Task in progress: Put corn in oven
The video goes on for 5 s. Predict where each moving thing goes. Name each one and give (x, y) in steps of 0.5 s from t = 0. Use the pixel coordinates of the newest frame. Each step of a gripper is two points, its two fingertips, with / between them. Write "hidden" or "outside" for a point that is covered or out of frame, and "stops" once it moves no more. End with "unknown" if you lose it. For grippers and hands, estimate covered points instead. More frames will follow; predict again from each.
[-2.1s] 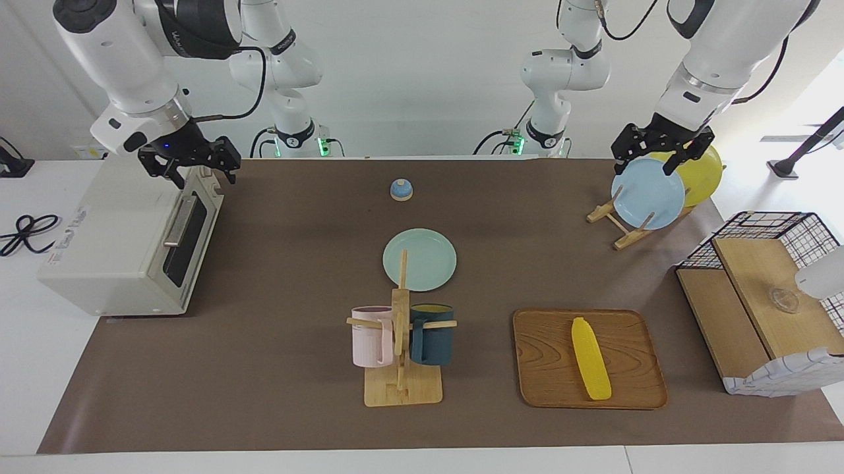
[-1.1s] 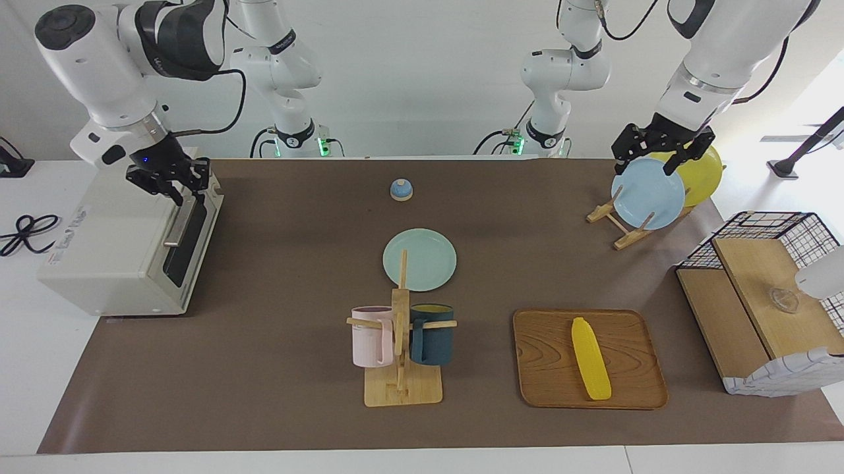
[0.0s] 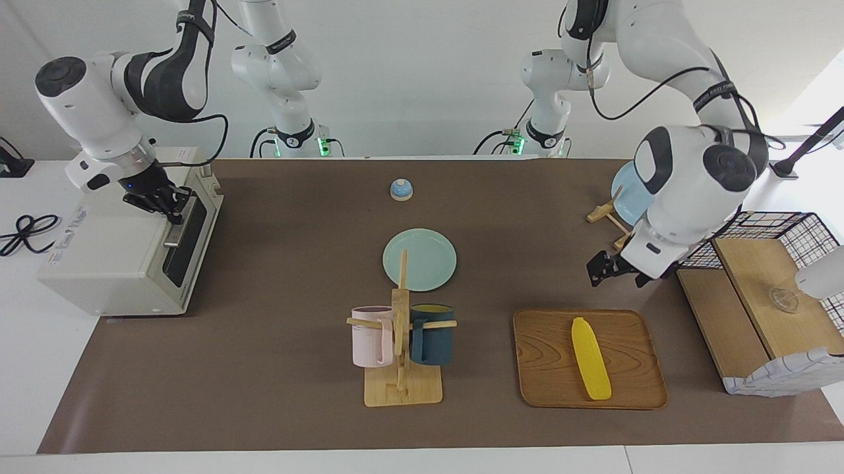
yellow corn cob: (591, 358) (591, 358) (591, 358) (591, 358) (586, 338) (537, 278) (445, 236) (418, 250) (415, 257) stops
oven door with glass window: (190, 245) (201, 246) (214, 247) (224, 253) (231, 259) stops
robot's left gripper: (596, 288)/(638, 288) (588, 354)/(629, 355) (579, 362)/(618, 363) (582, 368)/(608, 369) (579, 360)/(602, 360) (532, 269)/(556, 269) (428, 240)/(449, 240) (404, 255)/(424, 256) (406, 262)/(427, 262) (461, 259)/(498, 257) (582, 236)/(624, 235)
robot's right gripper: (176, 220)/(177, 220) (206, 228)/(206, 228) (247, 253)/(247, 252) (256, 260)/(256, 260) (270, 265)/(270, 265) (271, 266)/(278, 265) (254, 264)/(290, 263) (255, 265)/(291, 263) (261, 266)/(299, 262) (283, 254)/(323, 249) (410, 255)/(448, 253)

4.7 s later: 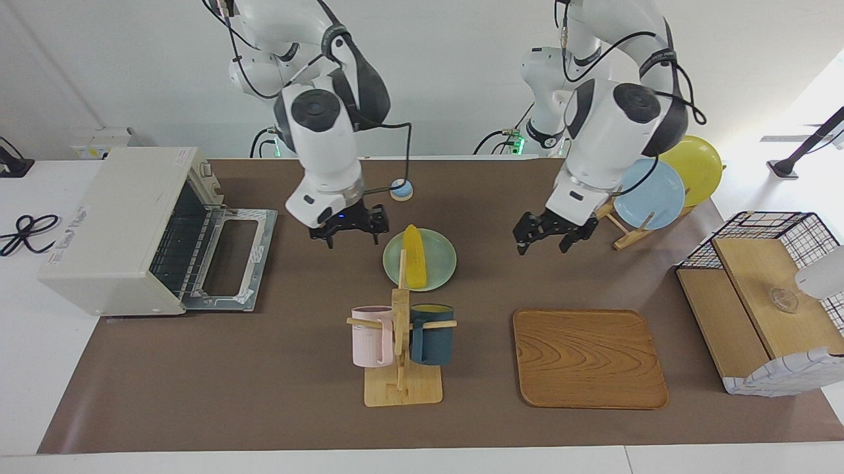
yellow corn cob: (414, 257) (414, 257) (414, 257) (413, 257) (410, 257) (376, 258) (317, 253) (239, 250) (192, 246) (182, 242) (181, 240)
light green plate: (419, 259) (419, 259) (419, 259) (418, 259) (414, 259) (384, 258) (323, 254) (246, 250) (198, 246) (186, 243) (184, 242)
robot's left gripper: (523, 254)/(562, 251) (607, 210)/(650, 209) (619, 183)/(662, 181) (621, 190)/(664, 188) stops
robot's right gripper: (333, 246)/(375, 242) (433, 263)/(468, 262) (435, 267)/(457, 266) (439, 264)/(461, 262) (445, 260)/(450, 259) (421, 252)/(422, 252) (355, 256)/(356, 256) (257, 247)/(258, 247) (233, 249)/(234, 249) (219, 243)/(220, 244) (213, 242)/(224, 244)

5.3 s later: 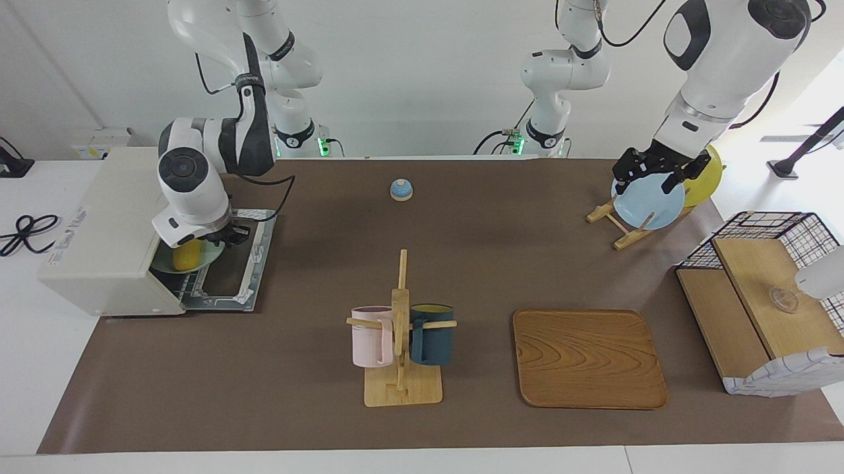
oven door with glass window: (232, 259) (232, 259) (232, 259) (232, 259) (224, 253) (196, 246) stops
robot's right gripper: (218, 243)/(230, 245) (258, 251)/(259, 251) (271, 257)/(271, 257) (269, 260)/(270, 260) (254, 243)/(255, 243) (179, 218)/(179, 218) (173, 211)/(182, 211) (182, 181)/(201, 180) (174, 178)/(223, 174) (180, 179)/(229, 174) (188, 177)/(238, 173)

